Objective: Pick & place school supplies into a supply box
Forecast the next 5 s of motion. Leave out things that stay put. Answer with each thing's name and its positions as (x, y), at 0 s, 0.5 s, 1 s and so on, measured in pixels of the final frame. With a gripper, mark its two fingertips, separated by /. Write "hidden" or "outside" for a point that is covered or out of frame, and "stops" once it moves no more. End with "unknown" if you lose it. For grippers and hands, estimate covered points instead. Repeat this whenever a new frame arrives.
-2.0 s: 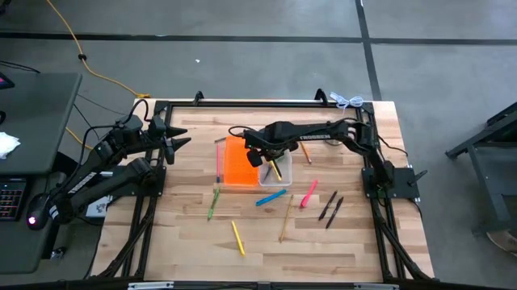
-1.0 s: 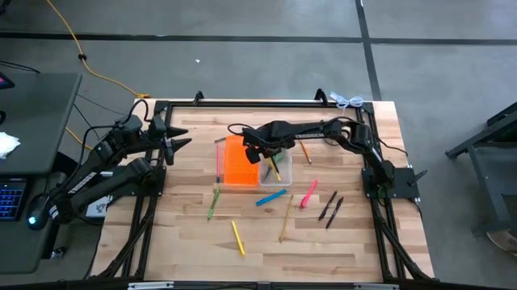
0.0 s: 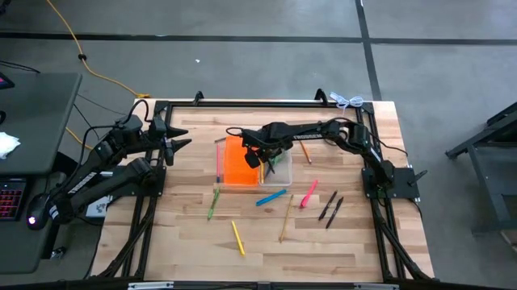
orange pencil: (303, 147) (303, 147) (303, 147) (303, 147) (303, 147) (303, 147) (303, 146) (303, 146) (305, 143) (309, 137) (301, 128)
robot's right gripper: (264, 157)/(269, 155) (269, 155)/(273, 153) (289, 146)/(291, 144) (300, 137)/(302, 136) (300, 133)/(304, 130) (304, 146)/(308, 143) (299, 148)/(304, 146) (300, 149)/(303, 147) (303, 147)/(304, 147) (310, 138)/(310, 138) (305, 132)/(305, 132)

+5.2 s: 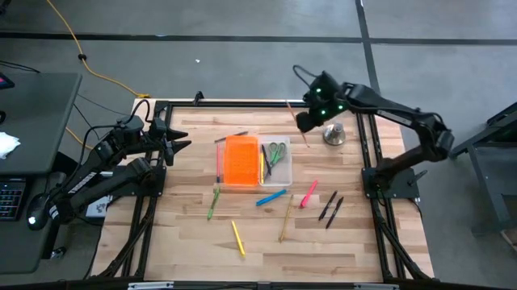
orange pencil: (297, 123) (279, 123) (284, 149) (275, 143) (267, 135) (262, 132) (261, 142) (267, 150) (273, 157) (276, 160) (277, 160)
robot's right gripper: (296, 126)/(296, 126) (279, 127)/(279, 127) (287, 154)/(287, 154) (294, 167)/(294, 167) (267, 134)/(267, 134) (256, 134)/(256, 134) (262, 153)/(262, 153) (267, 160)/(267, 160) (275, 161)/(275, 161) stops

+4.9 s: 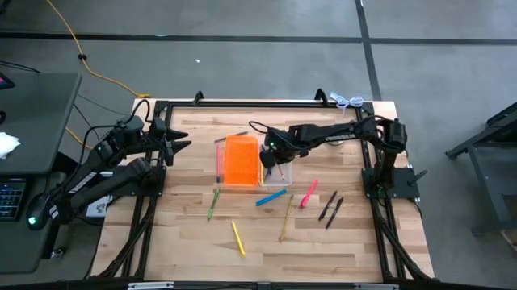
robot's left gripper: (188, 134)/(191, 142) (189, 135)/(192, 143) (189, 135)/(192, 143) (189, 135)/(192, 143) (189, 135)/(192, 143) (189, 135)/(192, 143) (189, 135)/(192, 143) (194, 138)/(197, 144) (201, 135)/(205, 141) (204, 134)/(209, 139) (203, 132)/(209, 137)
robot's right gripper: (275, 161)/(275, 161) (275, 165)/(275, 165) (274, 164)/(275, 164) (273, 164)/(276, 163) (272, 165)/(276, 165) (273, 158)/(276, 157) (277, 136)/(280, 135) (298, 116)/(301, 114) (311, 118)/(314, 116) (313, 133)/(316, 131) (328, 134)/(330, 132)

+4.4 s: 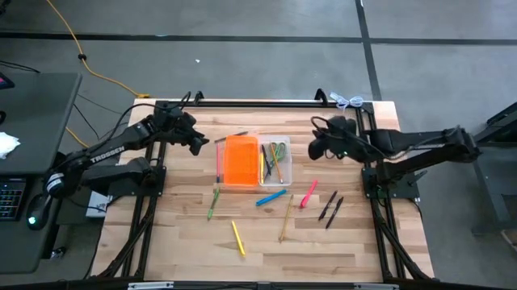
robot's left gripper: (204, 136)/(209, 141) (203, 132)/(208, 137) (206, 131)/(212, 136) (215, 130)/(220, 136) (215, 135)/(219, 142) (219, 132)/(223, 140) (220, 132)/(223, 139) (220, 136)/(223, 143) (219, 132)/(223, 140) (218, 132)/(221, 139) (216, 129)/(219, 136)
robot's right gripper: (312, 131)/(315, 129) (325, 134)/(327, 133) (336, 132)/(338, 131) (339, 135)/(341, 134) stops

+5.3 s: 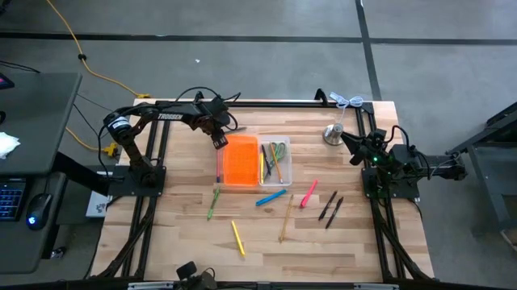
gray pen: (230, 132) (227, 127) (224, 125) (222, 123) (221, 121) (234, 116) (248, 111) (263, 115) (270, 125) (270, 129) (274, 136)
robot's left gripper: (217, 131)/(219, 135) (217, 130)/(217, 131) (209, 128)/(209, 129) (204, 127)/(205, 127) (213, 131)/(213, 131) (223, 129)/(223, 129) (237, 122)/(237, 122) (264, 128)/(264, 128) (271, 138)/(271, 138) (266, 140)/(266, 140) (280, 145)/(280, 144)
robot's right gripper: (340, 135)/(341, 133) (339, 136)/(340, 134) (339, 136)/(340, 135) (338, 137)/(339, 136) (338, 138)/(339, 137) (336, 143)/(336, 141) (335, 145)/(336, 143) (334, 147)/(334, 145) stops

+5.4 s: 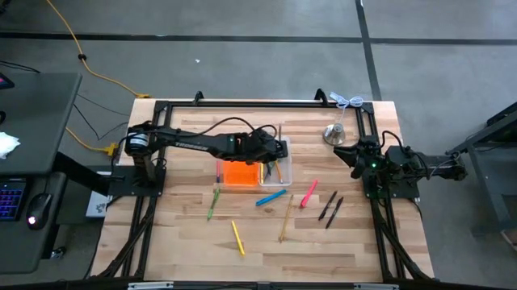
gray pen: (279, 143) (275, 153) (272, 157) (272, 158) stops
robot's left gripper: (280, 153)/(280, 153) (271, 161)/(271, 161) (273, 165)/(273, 165) (272, 165)/(273, 165) (272, 165)/(272, 165) (272, 165)/(272, 165) (272, 168)/(273, 168) (271, 169)/(277, 167) (277, 164)/(285, 162) (244, 150)/(253, 150) (204, 143)/(214, 144)

